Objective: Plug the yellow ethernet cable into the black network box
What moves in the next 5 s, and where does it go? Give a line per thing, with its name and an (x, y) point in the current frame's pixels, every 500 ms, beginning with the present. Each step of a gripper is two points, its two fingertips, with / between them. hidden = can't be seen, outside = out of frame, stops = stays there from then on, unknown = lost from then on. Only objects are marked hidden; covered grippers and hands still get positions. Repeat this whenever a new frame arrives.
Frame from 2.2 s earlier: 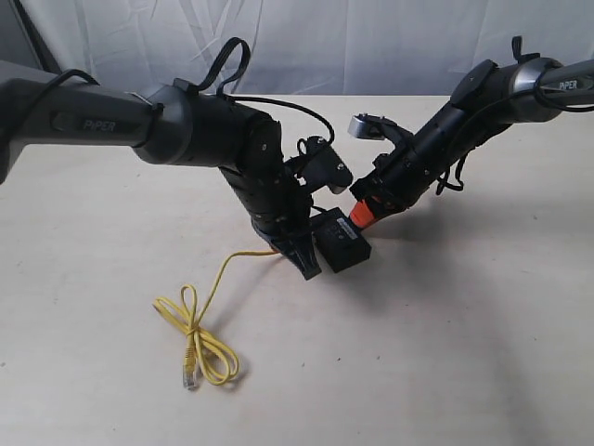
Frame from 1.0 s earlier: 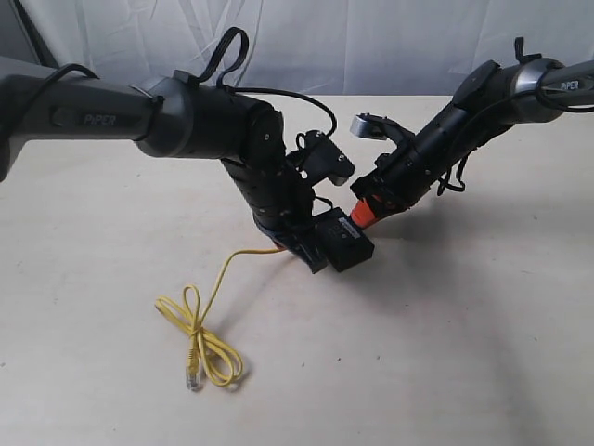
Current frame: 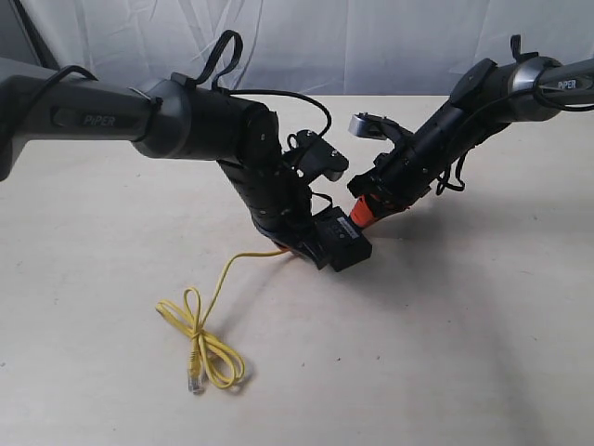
yellow ethernet cable: (212, 328) (212, 327) (206, 334) (204, 337) (207, 326) (207, 330) (207, 333) (205, 334) (209, 339) (212, 345) (212, 343)
robot's left gripper: (305, 246)/(311, 253) (300, 244)/(306, 251) (288, 252)/(294, 261) (280, 254)/(285, 262) (281, 244)/(288, 251) (284, 242)/(290, 250) (289, 251)/(294, 259) (285, 248)/(290, 257) (294, 261)/(300, 270) (294, 255)/(300, 264) (292, 255)/(298, 263)

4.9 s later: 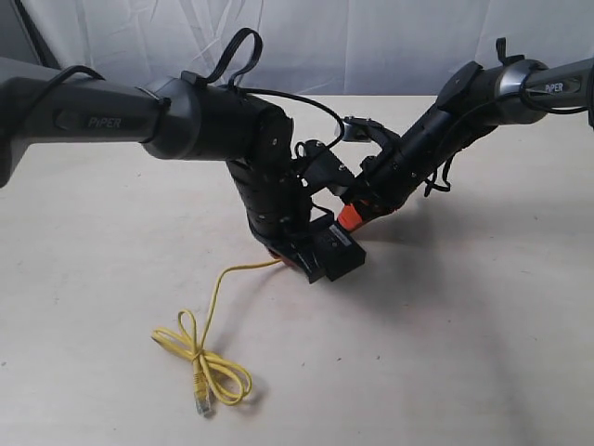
yellow ethernet cable: (212, 345) (213, 336) (211, 330) (209, 330) (207, 333) (206, 336) (205, 336) (204, 334) (204, 335) (204, 342) (199, 347)
robot's left gripper: (293, 256)/(299, 264) (289, 248)/(295, 256) (288, 245)/(292, 255) (291, 250)/(295, 259) (291, 253)/(295, 262) (289, 256)/(293, 265) (285, 258)/(289, 267) (277, 248)/(281, 257) (283, 252)/(287, 262) (286, 257)/(291, 265) (276, 253)/(281, 261)

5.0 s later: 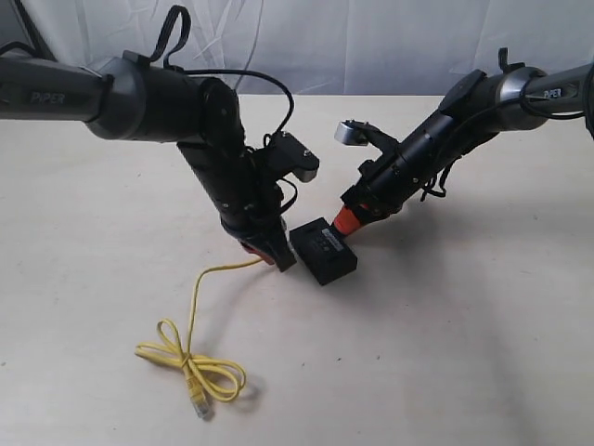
yellow ethernet cable: (199, 347) (203, 348) (204, 355) (205, 353) (205, 352) (206, 354) (207, 354) (208, 352) (211, 345) (213, 340) (215, 333)
black network box: (323, 251) (323, 251) (324, 251) (325, 251) (326, 251) (326, 251) (326, 250) (325, 249) (323, 244) (324, 242) (329, 236)
robot's left gripper: (276, 253)/(281, 261) (281, 252)/(286, 259) (285, 264)/(291, 271) (283, 260)/(289, 267) (286, 261)/(292, 268) (290, 264)/(296, 272) (286, 259)/(292, 266) (287, 257)/(293, 264) (290, 252)/(296, 259) (293, 249)/(299, 256) (295, 241)/(300, 248)
robot's right gripper: (331, 234)/(331, 234) (331, 234)/(331, 234) (331, 234)/(331, 234) (331, 234)/(331, 234) (331, 234)/(331, 234) (331, 234)/(331, 234) (332, 235)/(332, 235) (332, 236)/(332, 236) (332, 235)/(332, 235) (332, 236)/(332, 236) (358, 205)/(358, 205)

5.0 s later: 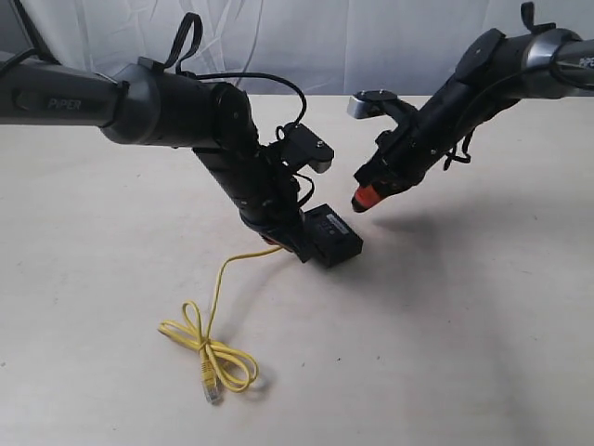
robot's left gripper: (295, 241)/(301, 248) (294, 251)/(300, 258) (269, 232)/(306, 278) (216, 158)/(218, 162) (92, 111)/(93, 112) (21, 112)/(22, 112) outside outside outside outside outside
robot's right gripper: (353, 209)/(353, 209) (402, 193)/(402, 193) (415, 171)/(415, 171) (501, 100)/(501, 100) (561, 112)/(561, 112) outside outside outside stops

